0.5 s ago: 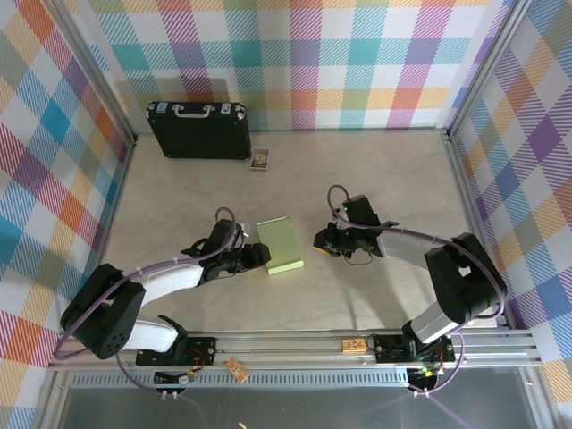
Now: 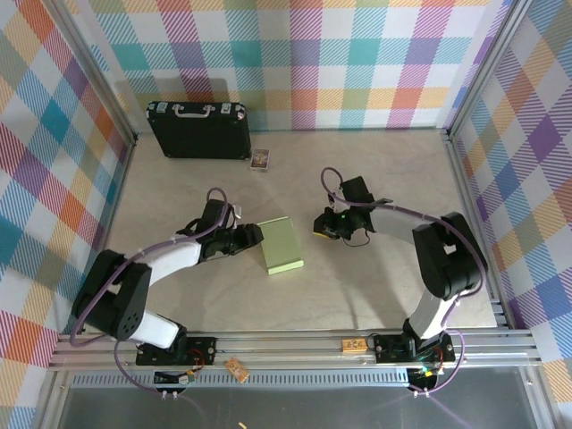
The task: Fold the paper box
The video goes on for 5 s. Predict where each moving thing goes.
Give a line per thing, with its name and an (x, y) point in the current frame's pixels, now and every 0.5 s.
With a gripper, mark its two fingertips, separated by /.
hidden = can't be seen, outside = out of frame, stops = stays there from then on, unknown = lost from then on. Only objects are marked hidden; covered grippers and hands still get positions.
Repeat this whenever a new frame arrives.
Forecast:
robot's left gripper: (250, 242)/(261, 236) (259, 235)/(268, 230) (264, 229)/(272, 225) (264, 227)/(273, 223) (254, 225)/(266, 221) (252, 256)/(262, 252) (262, 257)/(271, 254) (253, 257)/(266, 252) (247, 229)/(259, 223) (257, 226)/(267, 220) (244, 224)/(260, 217)
robot's right gripper: (313, 231)/(315, 232) (305, 223)/(307, 224) (297, 223)/(299, 224) (296, 222)/(297, 223) (306, 227)/(309, 228) (304, 254)/(306, 254) (296, 258)/(298, 258) (303, 256)/(305, 256) (306, 218)/(309, 219) (292, 219)/(294, 220) (296, 221)/(300, 223)

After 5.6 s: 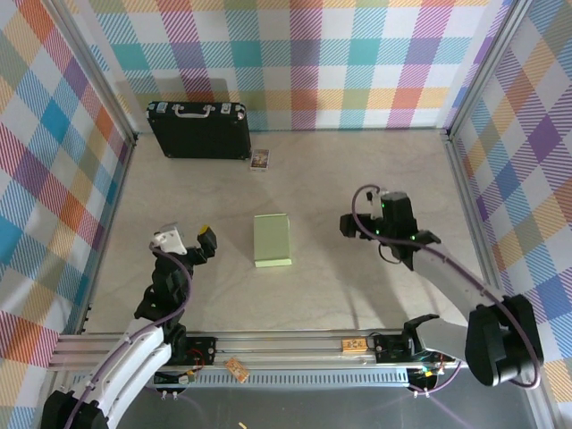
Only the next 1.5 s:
robot's left gripper: (173, 234)/(204, 226) (172, 235)/(204, 230) (176, 215)/(206, 211) (176, 210)/(207, 206)
robot's right gripper: (345, 220)/(371, 219) (375, 226)/(406, 226) (382, 202)/(412, 204) (380, 205)/(409, 205)

